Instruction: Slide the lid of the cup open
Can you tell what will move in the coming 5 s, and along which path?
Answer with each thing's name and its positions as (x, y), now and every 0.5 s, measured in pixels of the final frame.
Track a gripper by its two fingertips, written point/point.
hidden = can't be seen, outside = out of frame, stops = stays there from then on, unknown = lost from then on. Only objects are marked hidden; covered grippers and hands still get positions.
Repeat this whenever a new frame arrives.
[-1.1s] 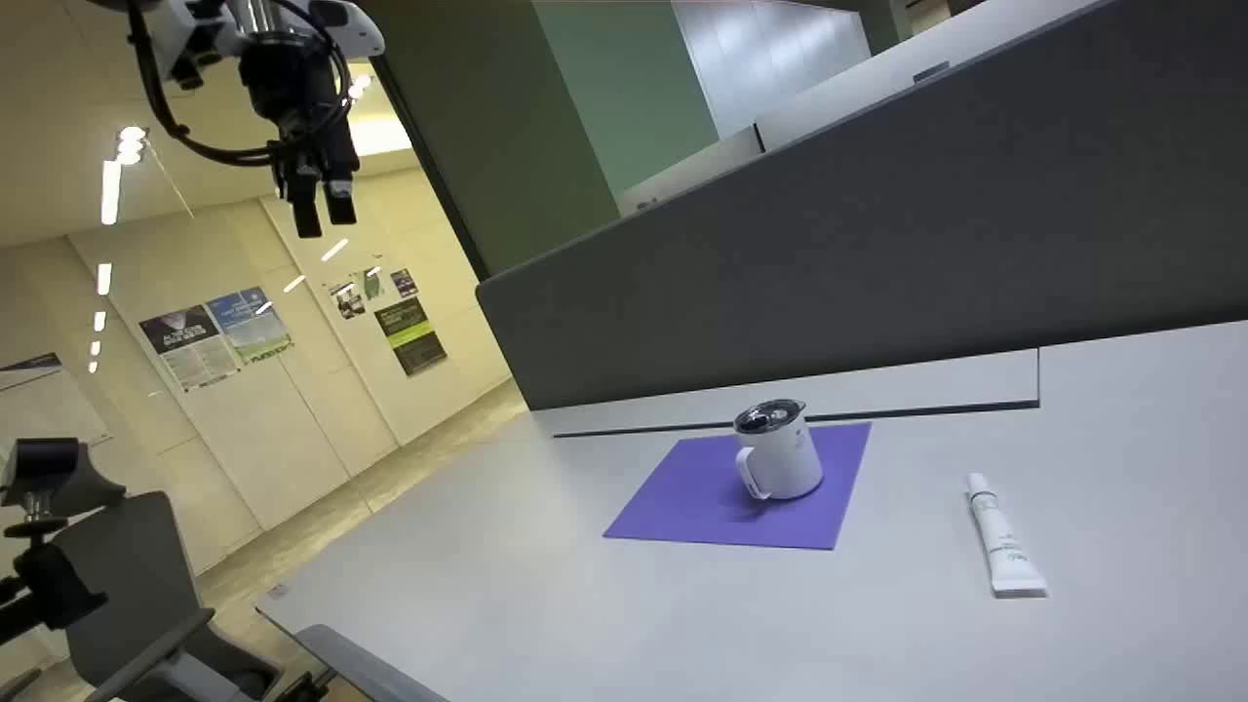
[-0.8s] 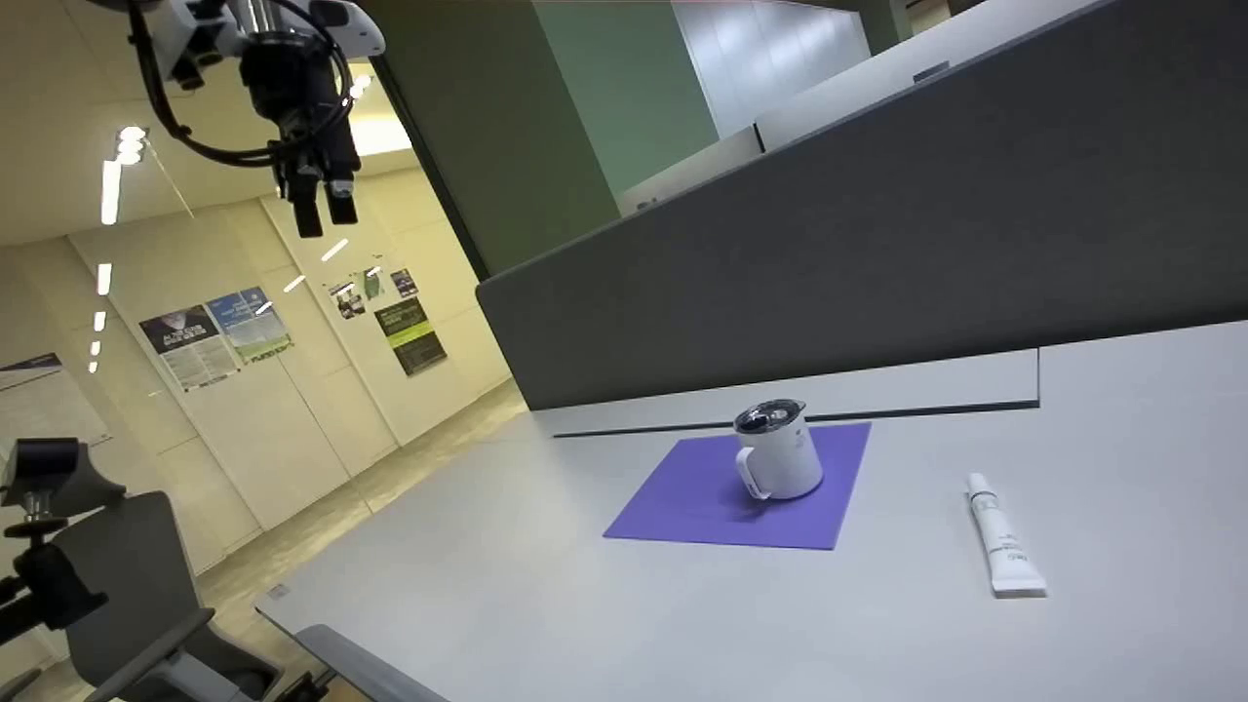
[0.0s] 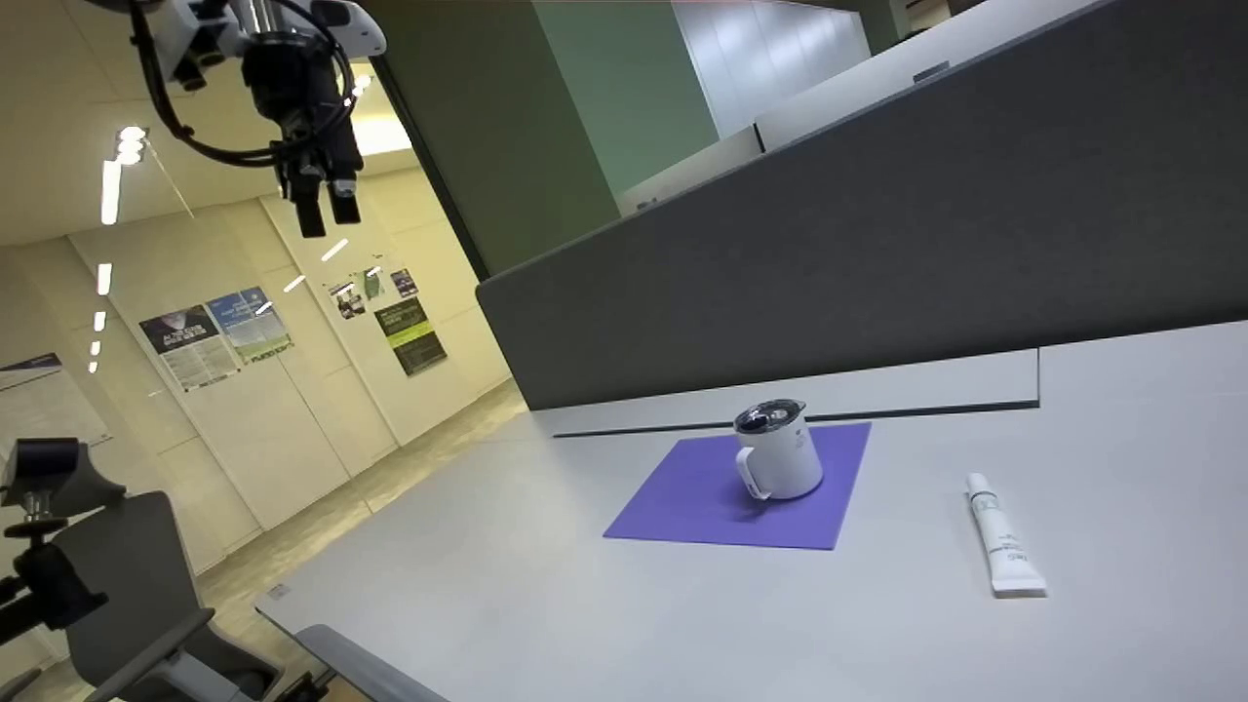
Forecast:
gripper: (351, 222)/(318, 236) (498, 232)/(464, 247) (592, 271)/(574, 280) (602, 276)/(602, 276) (613, 273)/(612, 274) (713, 292)/(712, 293) (739, 312)/(738, 312) (740, 316)/(739, 316) (746, 358)/(746, 358) (751, 393)/(751, 393) (760, 411)/(759, 412)

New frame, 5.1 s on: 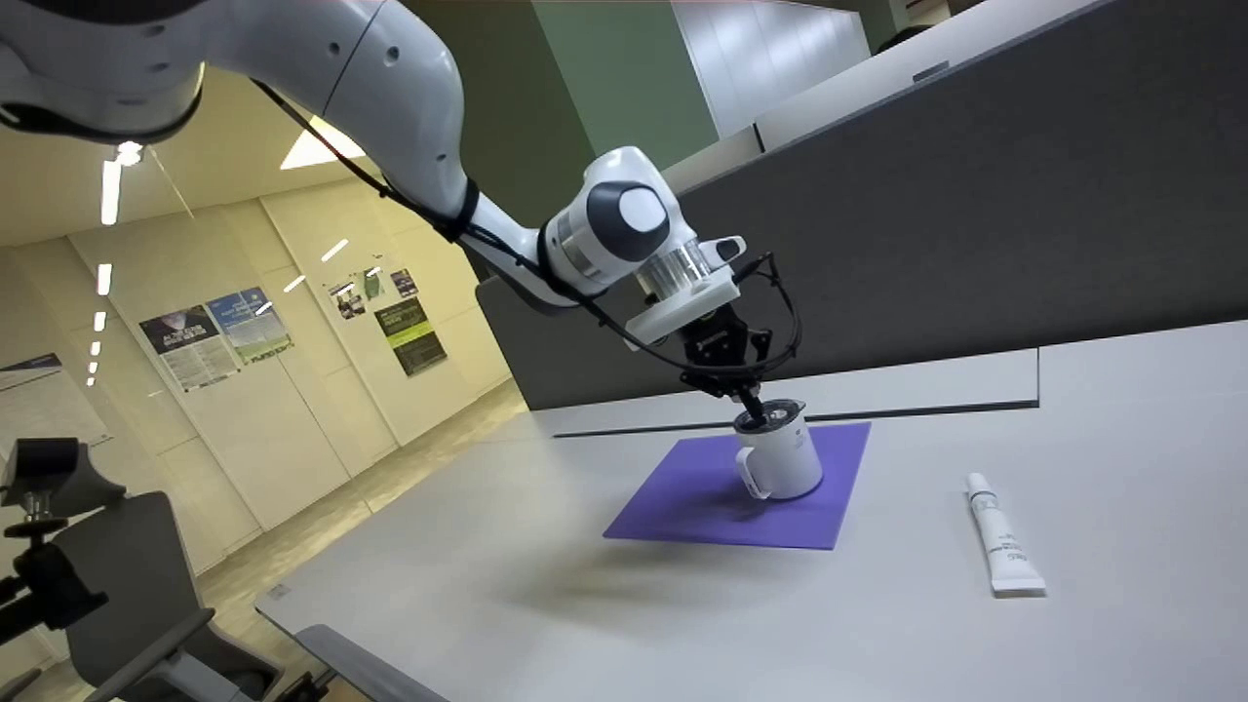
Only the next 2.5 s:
gripper: (760, 413)/(760, 413) (760, 418)/(759, 418) (761, 417)/(761, 417) (768, 414)/(767, 415) (763, 377)/(763, 377) (753, 312)/(730, 322)

